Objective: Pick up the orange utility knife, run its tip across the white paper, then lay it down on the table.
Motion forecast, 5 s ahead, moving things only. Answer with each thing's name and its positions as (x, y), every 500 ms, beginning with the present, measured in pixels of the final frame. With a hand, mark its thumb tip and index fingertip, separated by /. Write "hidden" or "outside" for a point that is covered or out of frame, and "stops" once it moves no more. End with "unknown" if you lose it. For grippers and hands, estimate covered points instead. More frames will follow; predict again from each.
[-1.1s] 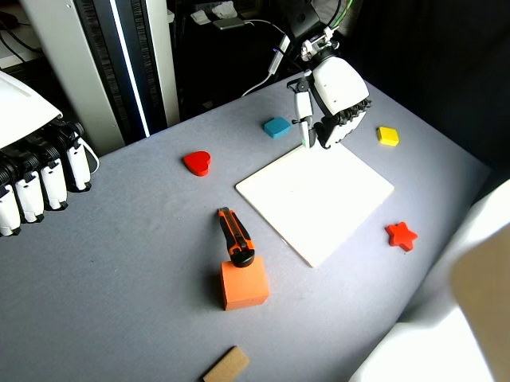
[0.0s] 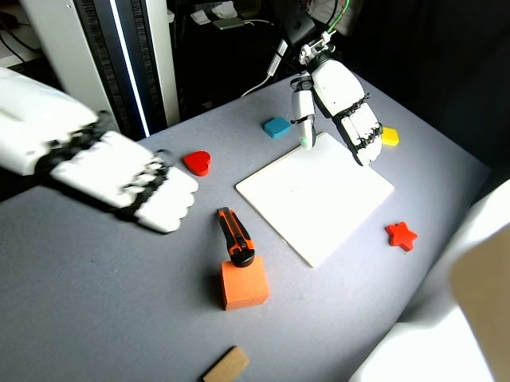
orange and black utility knife: (237, 237) (237, 237) (237, 237) (237, 237) (237, 237) (237, 237) (237, 237) hidden (245, 226) (300, 169) (312, 169)
orange cube: (245, 283) (245, 283) (245, 283) (245, 283) (245, 283) (245, 283) (239, 285) (225, 290) stops
left robot hand: (84, 195)/(194, 185) (151, 224)/(246, 198) (194, 236)/(280, 208) (211, 245)/(293, 216) (216, 250)/(295, 220) (221, 255)/(298, 224) (227, 253)/(286, 224) (231, 254)/(251, 226) (253, 258)/(262, 231) (322, 204)/(308, 183) (339, 197)/(320, 181)
right robot hand: (308, 148)/(361, 164) (306, 149)/(361, 165) (300, 152)/(354, 169) (296, 153)/(350, 170) (296, 152)/(349, 170) (295, 152)/(349, 169) (296, 152)/(350, 170) (296, 153)/(351, 170) (300, 154)/(354, 171) (324, 151)/(378, 170) (355, 163)/(413, 171)

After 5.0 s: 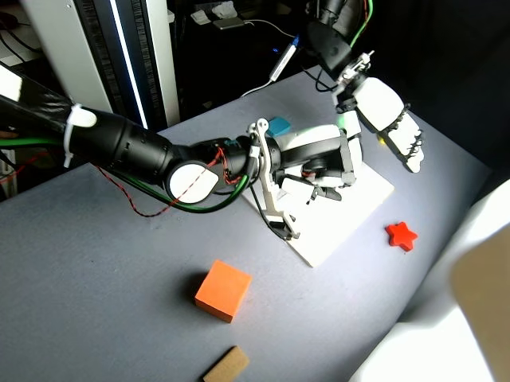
orange and black utility knife: (312, 169) (325, 195) (335, 189) (329, 188) (304, 195) (290, 184) (274, 177) (243, 208) (230, 221) stops
left robot hand: (339, 197)/(320, 181) (357, 224)/(335, 203) (366, 215)/(345, 198) (362, 212)/(341, 197) (338, 217)/(318, 201) (321, 208)/(301, 193) (294, 202)/(282, 184) (245, 232)/(251, 204) (224, 241)/(242, 212) (222, 237)/(249, 212) (211, 227)/(267, 213)
right robot hand: (355, 163)/(413, 171) (367, 161)/(422, 166) (365, 161)/(420, 167) (364, 161)/(419, 168) (363, 161)/(419, 168) (356, 164)/(413, 172) (335, 167)/(391, 179) (301, 167)/(355, 186) (288, 167)/(342, 187) (291, 166)/(345, 185) (292, 166)/(346, 185)

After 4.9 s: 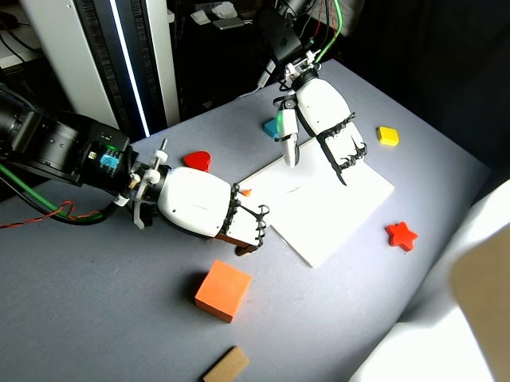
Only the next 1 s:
left robot hand: (214, 230)/(266, 215) (199, 216)/(269, 208) (177, 205)/(212, 185)
right robot hand: (292, 166)/(346, 185) (292, 166)/(346, 185) (296, 164)/(322, 170)

